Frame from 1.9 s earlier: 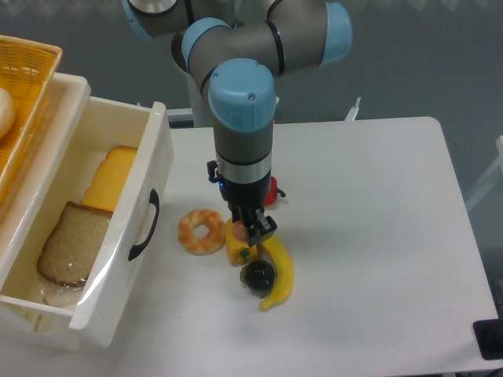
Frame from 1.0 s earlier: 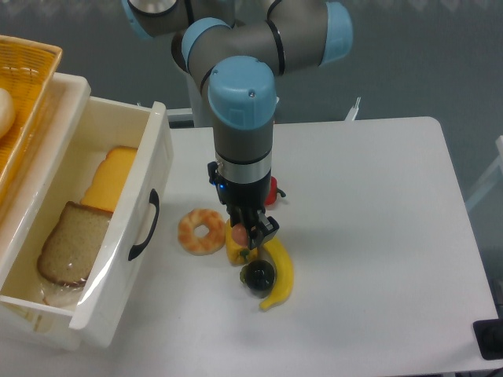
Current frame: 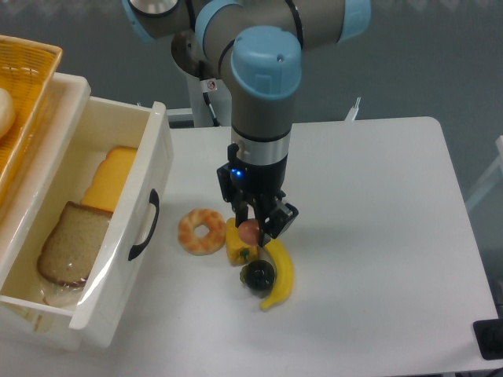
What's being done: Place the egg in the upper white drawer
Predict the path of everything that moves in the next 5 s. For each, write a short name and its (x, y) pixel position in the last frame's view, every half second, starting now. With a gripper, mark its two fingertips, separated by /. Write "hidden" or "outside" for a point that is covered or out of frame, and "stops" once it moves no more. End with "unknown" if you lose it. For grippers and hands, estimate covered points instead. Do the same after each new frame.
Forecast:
brown egg: (250, 232) (240, 226) (208, 216) (157, 204) (107, 189) (90, 174) (93, 172) (90, 176) (90, 180) (93, 184) (94, 186)
gripper: (257, 236)/(249, 229) (252, 229)/(242, 223) (222, 222)/(211, 216) (161, 210)/(151, 203) (110, 196)/(104, 187) (89, 179)/(85, 170) (92, 177)/(89, 168) (88, 183)/(87, 174) (92, 187)/(90, 177) (93, 190)/(91, 181) (94, 192)/(92, 182)

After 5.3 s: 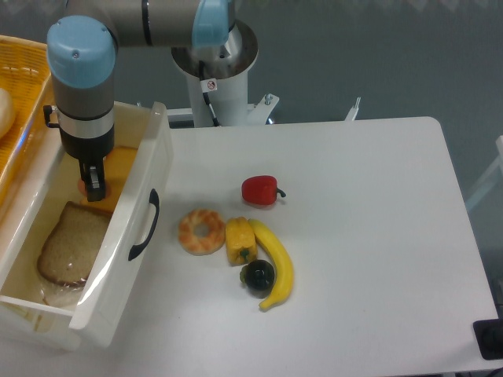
brown egg: (94, 187) (93, 187) (93, 188) (93, 189) (94, 192) (87, 194) (82, 194) stops
gripper: (94, 193)/(92, 183) (93, 194)/(91, 183) (93, 195)/(91, 183) (94, 198)/(91, 182) (95, 201)/(91, 181) (96, 205)/(91, 179) (94, 208)/(89, 178) (96, 209)/(90, 170) (104, 201)/(96, 162) (107, 194)/(96, 155) (132, 180)/(107, 145)

